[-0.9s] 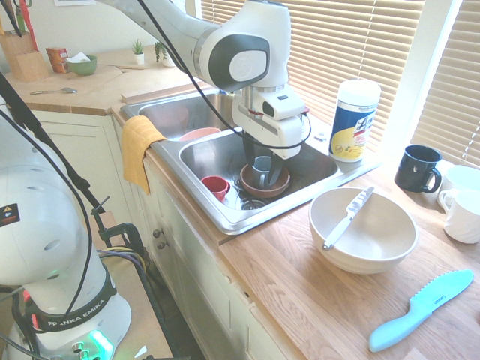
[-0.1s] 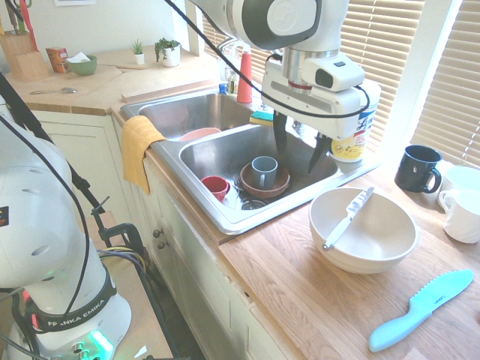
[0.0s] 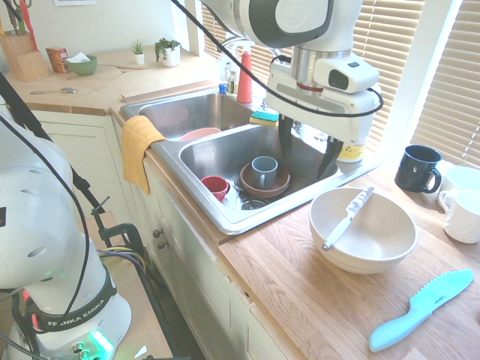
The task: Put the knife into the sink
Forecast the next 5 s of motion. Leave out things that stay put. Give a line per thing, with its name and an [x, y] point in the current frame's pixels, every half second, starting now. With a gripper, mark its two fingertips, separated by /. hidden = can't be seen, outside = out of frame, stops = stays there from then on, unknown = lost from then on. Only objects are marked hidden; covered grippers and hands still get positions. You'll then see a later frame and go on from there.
white-handled table knife: [349, 218] [349, 218] [349, 218] [349, 218] [349, 217] [349, 211] [348, 185] [318, 147] [268, 136] [260, 169] [263, 197]
robot gripper: [287, 160]/[318, 179] [312, 203]/[353, 225] [317, 223]/[357, 246] [320, 225]/[358, 248] [326, 231]/[349, 246] [330, 231]/[341, 240] [332, 207]/[342, 216] [301, 165]/[309, 171] [251, 151]/[256, 155] [243, 182]/[247, 186] [246, 206]/[250, 210]

